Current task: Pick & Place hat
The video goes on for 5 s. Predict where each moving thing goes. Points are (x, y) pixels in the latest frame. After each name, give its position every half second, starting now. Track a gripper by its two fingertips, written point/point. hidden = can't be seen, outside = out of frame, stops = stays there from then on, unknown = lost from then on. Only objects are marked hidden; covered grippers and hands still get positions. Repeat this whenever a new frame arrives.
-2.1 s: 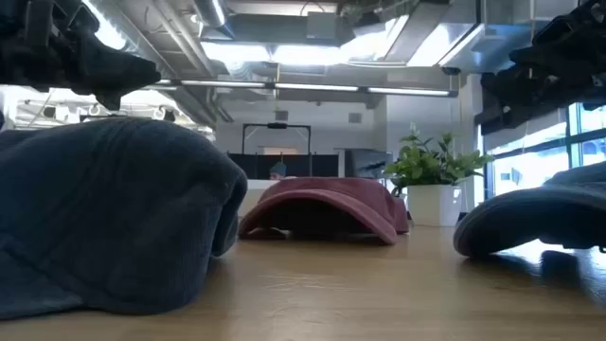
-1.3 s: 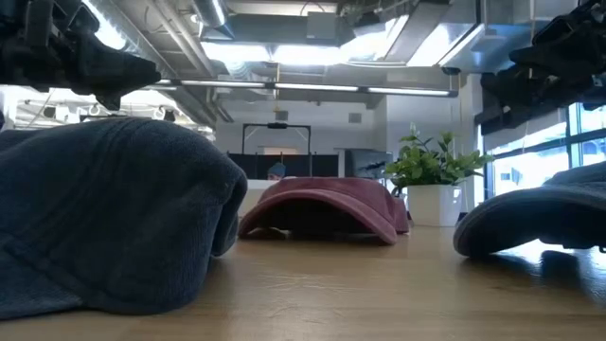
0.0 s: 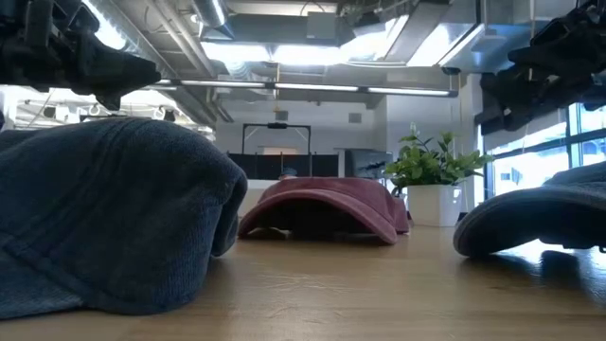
robot's left gripper: (161, 77)/(156, 70) (161, 77)/(156, 70) (163, 62)/(161, 51) (163, 67)/(162, 53) (163, 61)/(160, 36) (172, 61)/(174, 38) (277, 64)/(279, 47) (342, 154)/(344, 145) (329, 207)/(331, 209) (315, 222)/(317, 222) (308, 226)/(309, 227)
robot's right gripper: (506, 50)/(481, 77) (469, 73)/(464, 97) (465, 74)/(465, 105) (464, 77)/(466, 107) (464, 84)/(471, 110) (466, 90)/(477, 113) stops

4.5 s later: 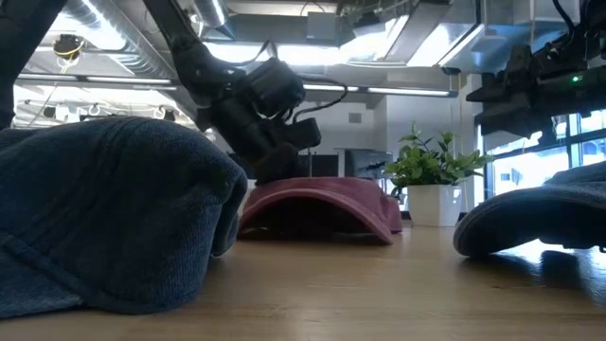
red baseball cap: (320, 208) (317, 204) (315, 200) (280, 173) (225, 133) (183, 116) (172, 136) (175, 155) (177, 166) hidden hidden
robot's left gripper: (315, 222)/(317, 222) (308, 226)/(309, 227) (312, 208)/(312, 208) (286, 74)/(286, 74) (222, 53)/(222, 53) (186, 74)/(186, 74) (182, 108)/(182, 108) (185, 123)/(185, 123) (189, 129)/(189, 129) (183, 126)/(183, 127) (177, 130)/(178, 132)

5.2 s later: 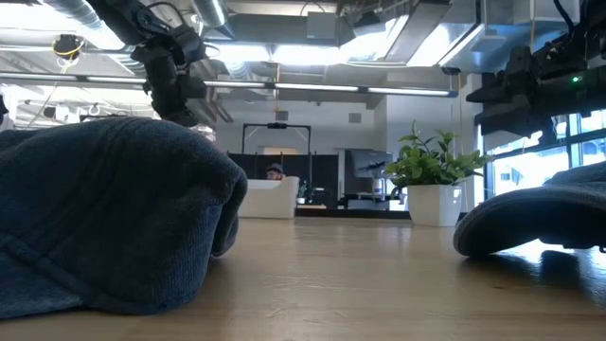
blue baseball cap: (106, 217) (106, 217) (106, 217) (106, 217) (106, 217) (106, 217) (106, 217) (106, 217) (106, 217) (106, 217) (119, 224)
robot's left gripper: (176, 130)/(178, 132) (171, 114)/(176, 121) (225, 71)/(228, 66) (228, 41)/(219, 19) (165, 148)/(158, 131) (176, 169)/(175, 160) (181, 158)/(167, 135) (269, 87)/(239, 61) (262, 168)/(215, 157) (253, 205)/(196, 206) (219, 275)/(150, 285)
robot's right gripper: (467, 93)/(481, 115) (467, 93)/(481, 115) (467, 93)/(481, 115) (467, 92)/(480, 115) (467, 92)/(479, 115) (465, 95)/(479, 116) (461, 110)/(476, 128) stops

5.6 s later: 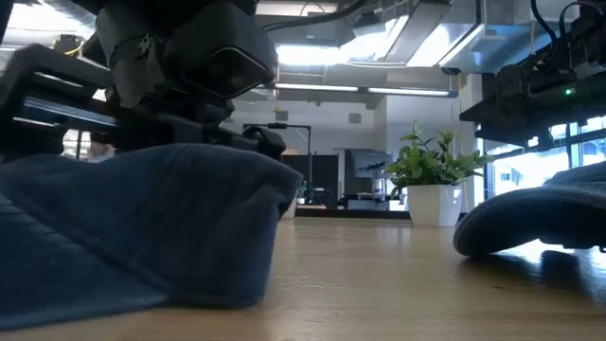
blue baseball cap: (135, 232) (181, 185) (227, 137) (255, 117) (257, 139) (259, 160) (259, 169) (259, 175) stops
robot's left gripper: (232, 249)/(222, 251) (278, 112)/(278, 111) (263, 51)/(264, 51) (263, 95)/(264, 95) (272, 130)/(273, 131) (268, 131)/(270, 133) (262, 129)/(266, 133) (272, 108)/(281, 112) (335, 57)/(339, 42) (305, 24)/outside (300, 38)/(301, 11)
robot's right gripper: (460, 112)/(475, 129) (460, 112)/(475, 129) (460, 112)/(475, 129) (460, 112)/(475, 129) (460, 112)/(475, 129) (460, 112)/(475, 129) (460, 112)/(475, 129) (457, 92)/(467, 117) (462, 57)/(456, 92) (465, 49)/(456, 85) (454, 43)/(457, 78)

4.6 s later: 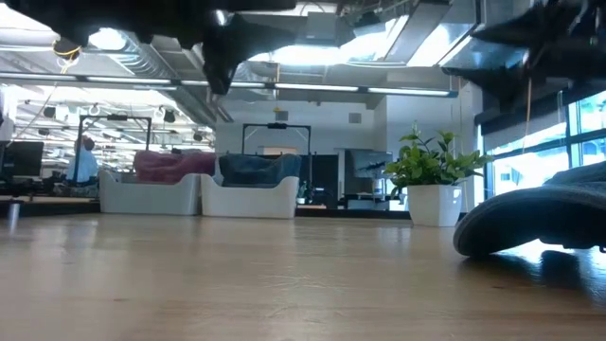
blue baseball cap: (561, 210) (561, 210) (561, 210) (558, 210) (554, 209) (552, 208) (552, 208) (552, 208) (556, 210) (577, 213) (570, 212)
robot's left gripper: (296, 35)/(295, 5) (301, 40)/(303, 14) (304, 50)/(307, 26) (303, 52)/(307, 29) (304, 50)/(307, 26) (303, 58)/(306, 35) (303, 58)/(306, 36) (302, 61)/(306, 39) stops
robot's right gripper: (468, 29)/(456, 65) (470, 38)/(472, 79) outside outside outside outside outside outside outside outside outside

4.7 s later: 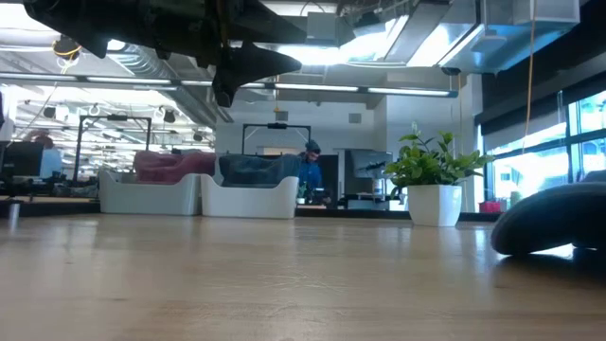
blue baseball cap: (589, 214) (557, 210) (526, 207) (475, 196) (381, 160) (376, 149) (352, 127) (329, 105) (316, 89) (312, 81) (312, 85)
robot's left gripper: (302, 63)/(305, 40) (302, 62)/(305, 39) outside outside outside outside outside (309, 8)/outside (306, 16)/outside (307, 22)/outside (307, 7)/(307, 5)
robot's right gripper: outside outside outside (500, 178)/(500, 178) (388, 74)/(388, 74) (384, 57)/(384, 57) (371, 42)/(371, 42) (341, 13)/(341, 13) (334, 10)/(334, 10) outside outside

